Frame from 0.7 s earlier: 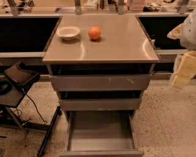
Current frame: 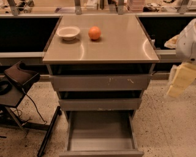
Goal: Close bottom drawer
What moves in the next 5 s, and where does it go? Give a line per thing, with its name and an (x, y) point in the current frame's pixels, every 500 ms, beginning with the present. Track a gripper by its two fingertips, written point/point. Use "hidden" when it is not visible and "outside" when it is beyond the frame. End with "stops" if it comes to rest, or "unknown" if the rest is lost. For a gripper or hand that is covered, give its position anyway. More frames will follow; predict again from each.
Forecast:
robot gripper: (165, 45)/(168, 98) (149, 71)/(146, 122) (138, 96)/(132, 144) (134, 116)/(127, 156) (137, 127)/(129, 156) (133, 136)/(127, 156) (130, 146)/(125, 156) (128, 152)/(123, 156) (127, 155)/(121, 156) (126, 156)/(120, 156) (125, 156)/(119, 156)

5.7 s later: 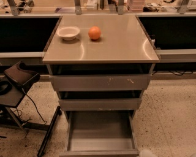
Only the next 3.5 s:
grey drawer: (101, 135) (101, 132) (101, 129) (101, 127) (101, 125) (100, 121) (100, 119) (100, 118)
robot gripper: (123, 156)/(117, 156) (122, 150)/(116, 156) (120, 145)/(115, 156) (119, 141)/(114, 156) (119, 134)/(114, 153) (119, 128)/(114, 149) (122, 121)/(114, 142) (123, 117)/(115, 136)

